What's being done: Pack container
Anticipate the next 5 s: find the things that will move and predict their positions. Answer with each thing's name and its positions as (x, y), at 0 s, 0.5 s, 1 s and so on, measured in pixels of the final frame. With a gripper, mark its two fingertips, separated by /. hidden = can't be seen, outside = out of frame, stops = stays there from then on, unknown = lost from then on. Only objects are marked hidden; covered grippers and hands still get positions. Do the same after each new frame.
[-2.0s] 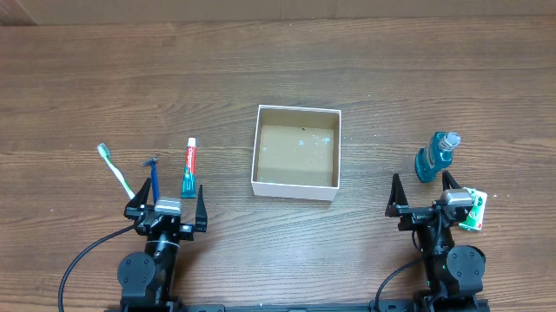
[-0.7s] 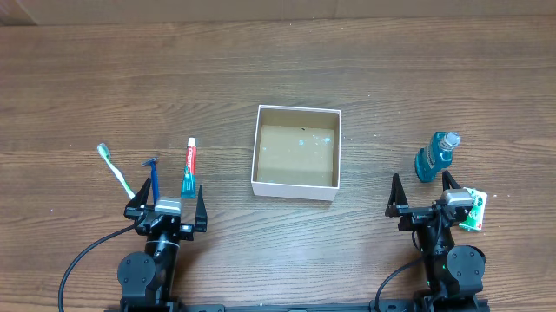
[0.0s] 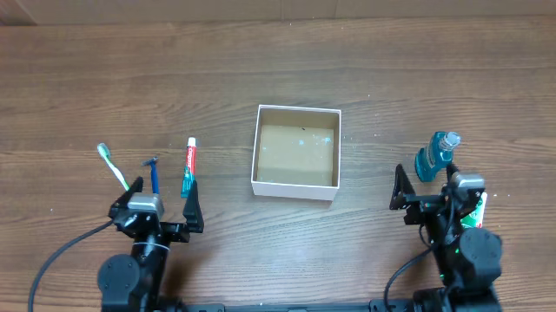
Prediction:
blue mouthwash bottle: (436, 157) (436, 157) (436, 157) (436, 157) (436, 157) (406, 152) (329, 140) (277, 132) stops
robot's left gripper: (143, 179)/(194, 182) (137, 168)/(189, 167) stops
robot's right gripper: (400, 166)/(448, 164) (399, 137)/(449, 138) (428, 138)/(471, 151) (430, 142)/(456, 149) (435, 143)/(451, 147) (417, 123)/(434, 125) (296, 127)/(313, 123) (272, 118)/(287, 118) (271, 96)/(315, 94) (492, 129)/(526, 168) (457, 188)/(488, 217)

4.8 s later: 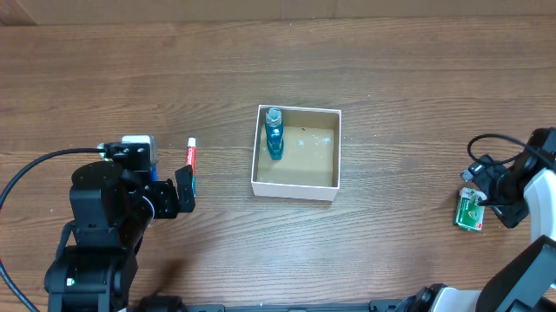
green soap packet: (471, 209) (471, 210) (469, 184) (448, 151) (360, 145) (319, 142) (314, 143) stops
robot's left gripper: (139, 169)/(190, 168) (139, 169)/(190, 169) (139, 169)/(190, 169) (139, 169)/(190, 169) (139, 169)/(190, 169) (139, 170)/(190, 170) (139, 172)/(190, 171) (139, 172)/(190, 172) (130, 184)/(183, 179) (173, 163)/(212, 158) (176, 166)/(209, 162)
robot's right gripper: (467, 180)/(497, 212) (454, 197)/(482, 220) (461, 202)/(476, 215) (438, 115)/(457, 124) (322, 133)/(343, 133) (310, 139)/(329, 140) (305, 139)/(330, 140) (377, 79)/(427, 93) (416, 171)/(460, 192) (412, 176)/(456, 196) (412, 177)/(456, 197)

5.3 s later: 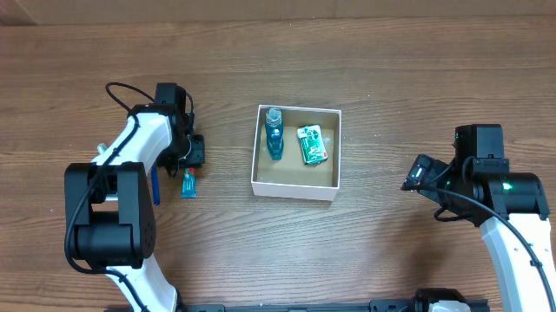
red and teal toothpaste tube: (189, 168) (199, 128) (288, 133) (300, 149) (292, 153) (285, 157) stops
blue razor: (154, 179) (154, 179) (154, 179) (154, 179) (154, 179) (154, 179) (155, 179) (164, 170) (177, 152) hidden (302, 158)
robot's left gripper: (187, 165)/(197, 164) (195, 143)/(197, 143) (313, 127)/(315, 128) (300, 139)/(319, 152) (120, 122)/(172, 111) (141, 178)/(180, 165) (148, 182)/(186, 172) (161, 180)/(165, 179) (203, 121)/(206, 121) (306, 139)/(307, 140) (294, 153)/(309, 160)

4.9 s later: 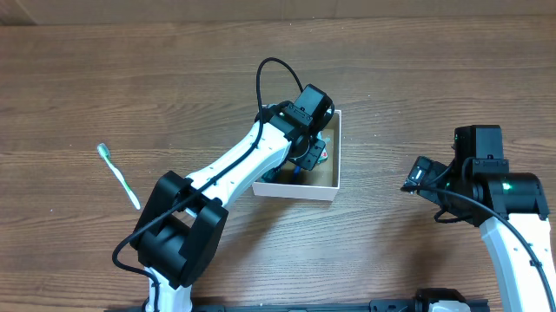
green and white toothbrush: (119, 176) (119, 176) (119, 176) (119, 176) (120, 176) (127, 164) (212, 144) (309, 144) (301, 151) (301, 182) (301, 182)
robot's left gripper: (298, 151)/(309, 157) (296, 117)/(324, 132) (109, 132)/(153, 116) (106, 200)/(139, 171) (118, 197)/(141, 178) (131, 190)/(132, 189) (219, 120)/(220, 120) (294, 164)/(295, 165) (281, 161)/(282, 163) (273, 160)/(286, 178) (223, 108)/(265, 130)
robot's right gripper: (412, 180)/(456, 200) (412, 180)/(456, 200) (412, 180)/(456, 200) (412, 180)/(456, 200) (412, 180)/(456, 201) (412, 180)/(456, 201) (412, 180)/(456, 201) (412, 180)/(456, 201) (412, 180)/(456, 201) (412, 180)/(456, 200) (415, 130)/(462, 145)

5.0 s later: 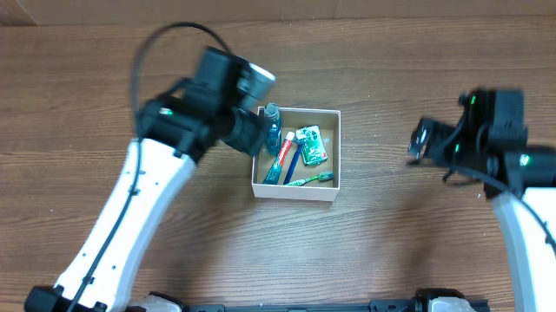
robot's left gripper: (223, 108)/(265, 130) (137, 107)/(186, 98) (137, 187)/(186, 180) (149, 217)/(193, 207) (149, 217)/(193, 207) (150, 217)/(194, 207) (150, 217)/(194, 207) (149, 217)/(193, 207) (153, 182)/(200, 186) (158, 180)/(206, 189) (154, 180)/(202, 187)
robot's right gripper: (415, 130)/(462, 145) (408, 88)/(456, 97) (407, 167)/(452, 177) (404, 180)/(448, 190) (405, 177)/(451, 182) (409, 168)/(459, 164) (395, 177)/(441, 173) stops

